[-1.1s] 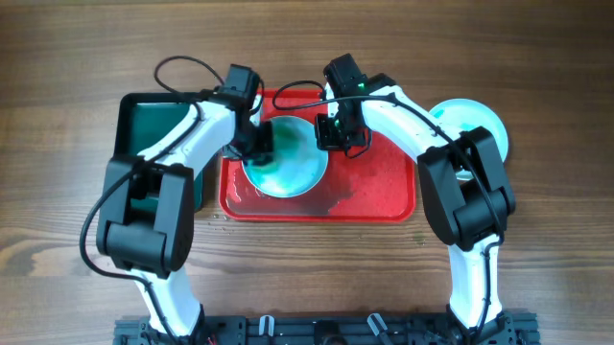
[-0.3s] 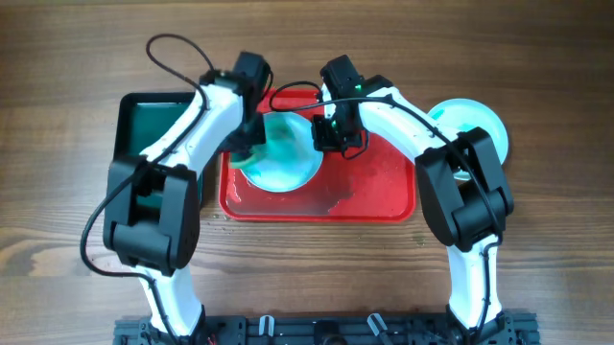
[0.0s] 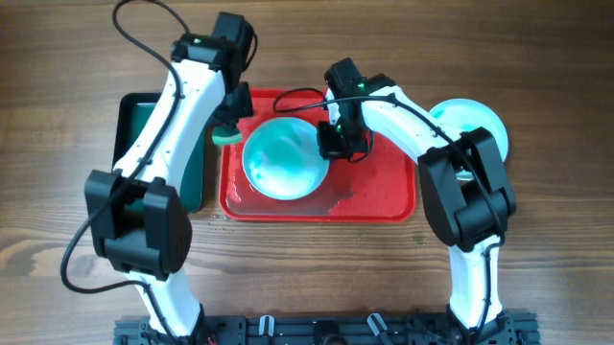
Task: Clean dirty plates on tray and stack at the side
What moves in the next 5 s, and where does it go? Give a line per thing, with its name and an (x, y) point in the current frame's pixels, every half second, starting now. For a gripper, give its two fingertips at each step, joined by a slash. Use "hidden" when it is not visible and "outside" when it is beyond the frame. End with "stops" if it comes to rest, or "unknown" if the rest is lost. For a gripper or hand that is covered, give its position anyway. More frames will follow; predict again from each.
light blue plate: (286, 158) (345, 135) (357, 105) (339, 125) (415, 113) (452, 117) (460, 133) (464, 140) stops
green sponge: (226, 133) (236, 128) (238, 127) (237, 129) (187, 135) (169, 145) (167, 155) stops
robot's left gripper: (223, 120)/(224, 120) (234, 113)/(234, 113) (235, 113)/(235, 113) (235, 113)/(235, 113) (173, 123)/(173, 122) (161, 123)/(161, 123) (161, 131)/(161, 131) (99, 91)/(154, 82) (83, 81)/(142, 71) stops
robot's right gripper: (326, 157)/(326, 157) (405, 120)/(405, 120) (375, 103)/(375, 103) (375, 106)/(376, 106) (458, 103)/(458, 103) (499, 141)/(519, 152) (409, 112)/(451, 119) (412, 101)/(457, 107) (478, 91)/(531, 112) (443, 160)/(494, 157) (431, 177)/(477, 172)

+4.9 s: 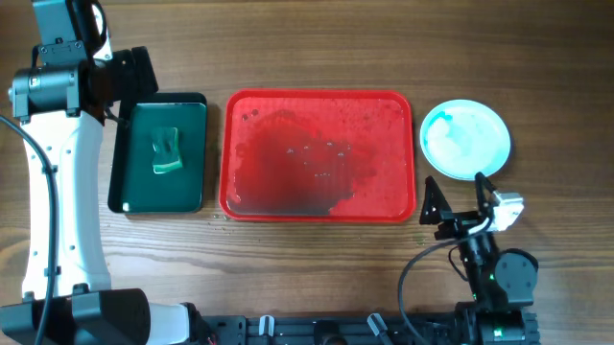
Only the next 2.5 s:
robot's left gripper: (82, 82)/(142, 71) (82, 82)/(142, 71) (90, 72)/(156, 65) (144, 173)/(198, 171) (154, 182)/(206, 181) (154, 182)/(206, 181)

